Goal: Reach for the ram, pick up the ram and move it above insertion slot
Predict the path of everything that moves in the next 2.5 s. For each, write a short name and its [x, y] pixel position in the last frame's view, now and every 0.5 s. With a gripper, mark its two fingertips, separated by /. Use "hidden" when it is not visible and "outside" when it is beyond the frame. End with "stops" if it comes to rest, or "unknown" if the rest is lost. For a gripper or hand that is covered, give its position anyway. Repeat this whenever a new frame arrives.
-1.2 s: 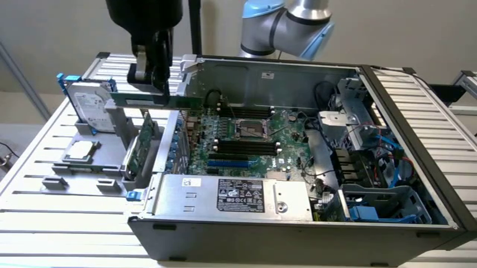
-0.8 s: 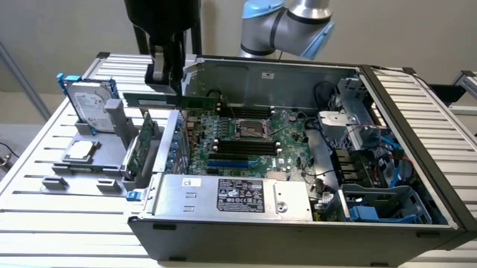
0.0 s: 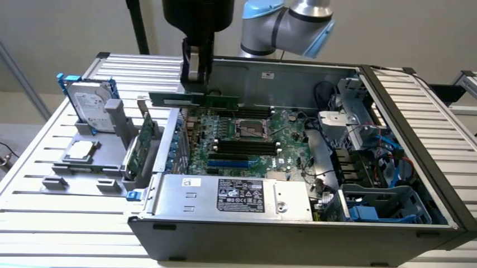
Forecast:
green RAM stick: [194, 100] [208, 98] [219, 95] [230, 93] [239, 93] [246, 95]
black robot gripper: [198, 103]/[198, 100] [212, 100]/[212, 97] [224, 97]/[224, 93] [234, 94]/[235, 90] [244, 94]/[244, 91] [251, 97]/[251, 93]

